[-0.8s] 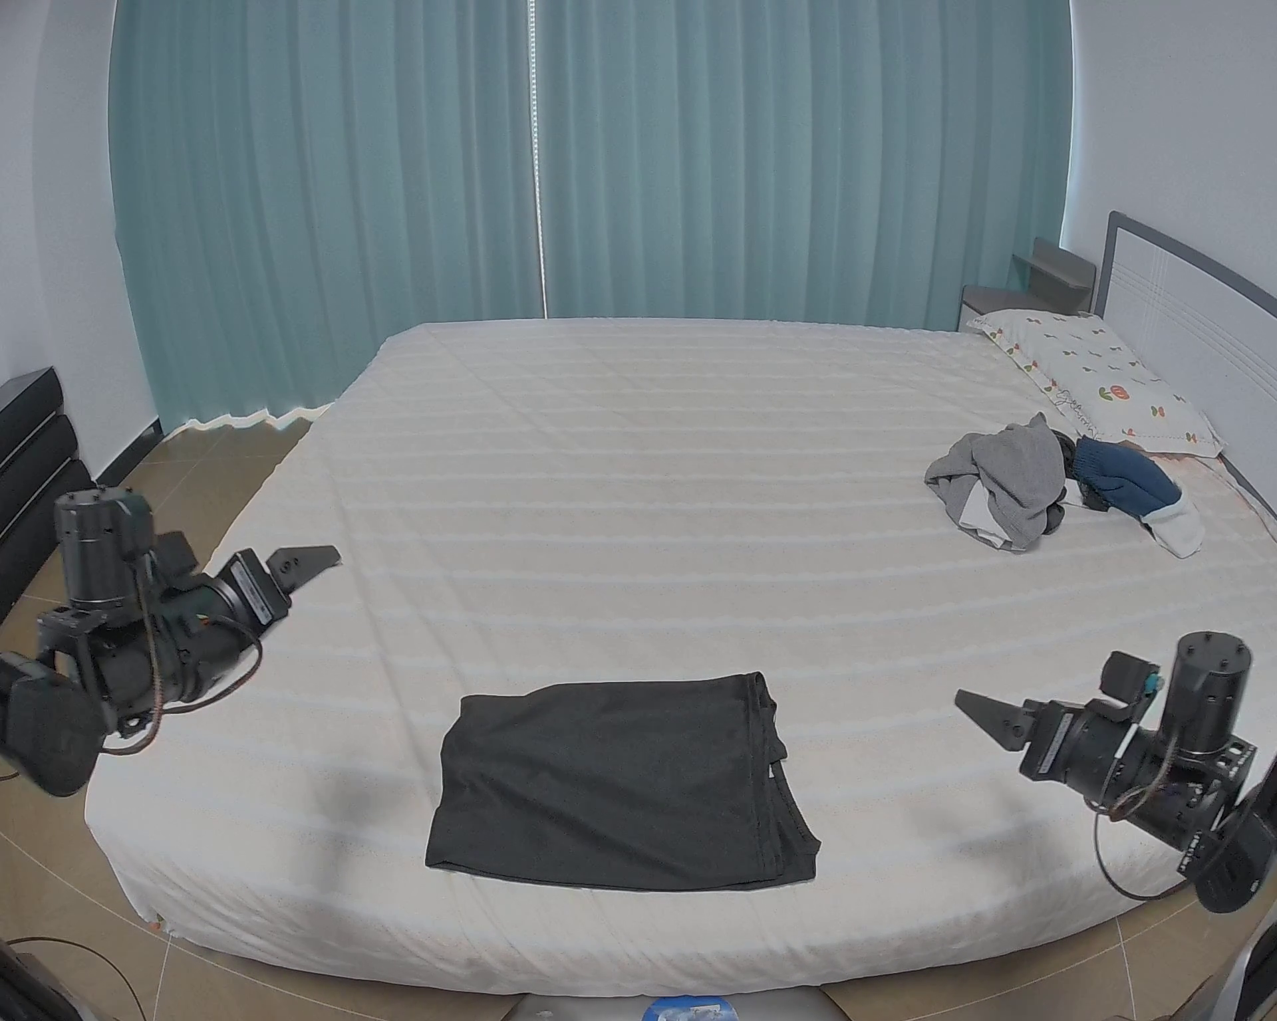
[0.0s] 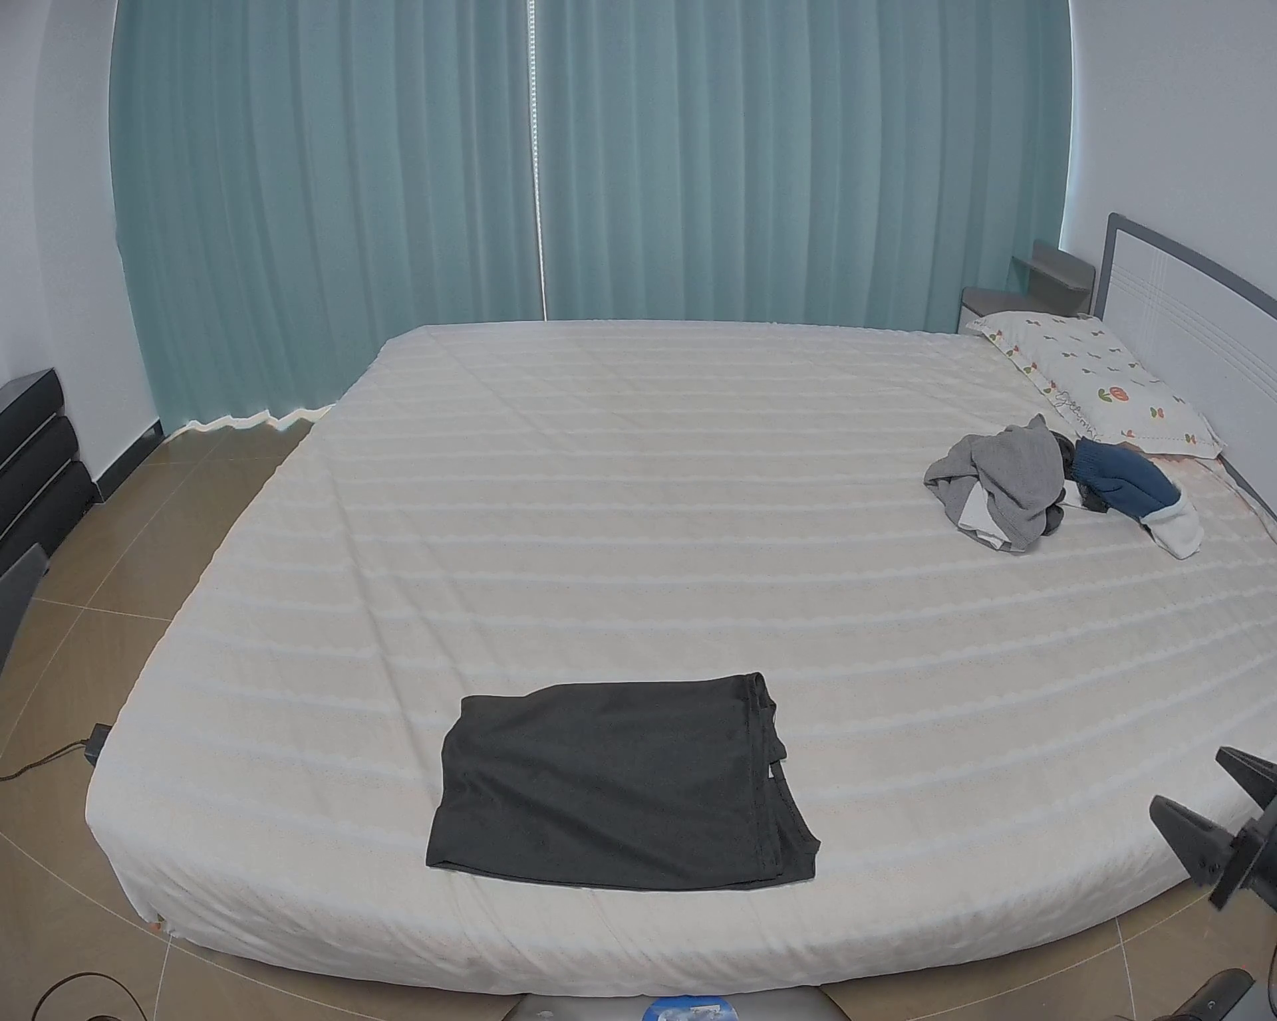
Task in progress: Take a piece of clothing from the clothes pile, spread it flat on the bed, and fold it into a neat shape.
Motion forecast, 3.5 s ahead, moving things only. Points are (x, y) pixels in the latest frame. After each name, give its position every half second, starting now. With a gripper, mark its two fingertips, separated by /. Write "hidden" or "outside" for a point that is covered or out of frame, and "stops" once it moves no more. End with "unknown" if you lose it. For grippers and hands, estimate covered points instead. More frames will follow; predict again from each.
robot's left gripper: outside/(23, 576) outside outside outside/(23, 809) (13, 826)/(94, 853) (39, 835)/(127, 878) (52, 846)/(137, 886) (61, 851)/(151, 898)
robot's right gripper: (1171, 802)/(1233, 756) (1270, 821)/outside outside (1261, 845)/outside (1220, 839)/outside (1212, 845)/outside (1198, 859)/(1266, 813) (1197, 860)/(1265, 812)

